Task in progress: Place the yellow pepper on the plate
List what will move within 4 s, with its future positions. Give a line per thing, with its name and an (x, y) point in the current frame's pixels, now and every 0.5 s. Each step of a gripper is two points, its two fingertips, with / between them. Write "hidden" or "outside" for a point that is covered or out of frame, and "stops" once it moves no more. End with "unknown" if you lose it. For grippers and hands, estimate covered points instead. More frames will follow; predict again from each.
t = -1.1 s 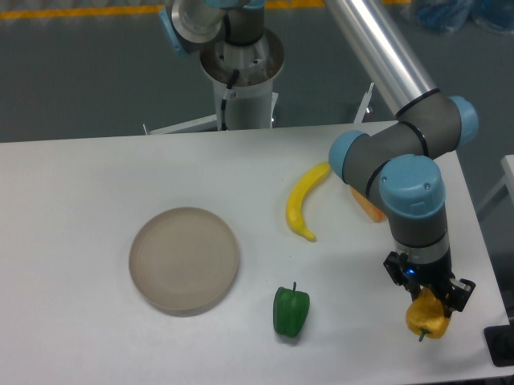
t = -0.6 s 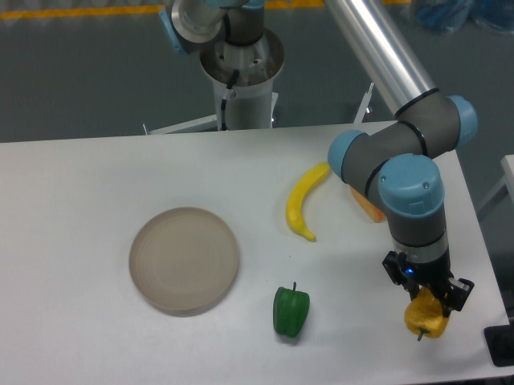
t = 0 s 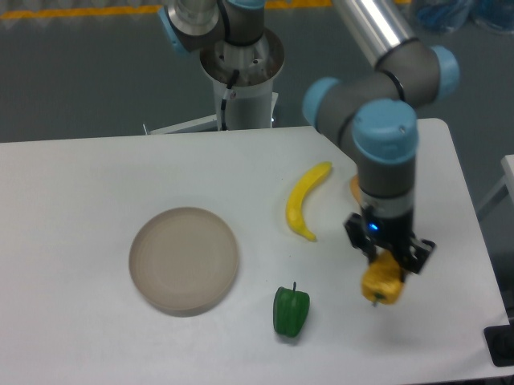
yellow pepper: (383, 278) (296, 266) (208, 254) (176, 254) stops
gripper: (404, 280)/(386, 272) (282, 242)/(263, 237) (198, 243)/(181, 240) (189, 252)/(173, 247) (190, 253)/(174, 247) (204, 255)/(164, 241) (269, 241)/(227, 229) (348, 237)/(303, 222) (381, 242)/(335, 226)

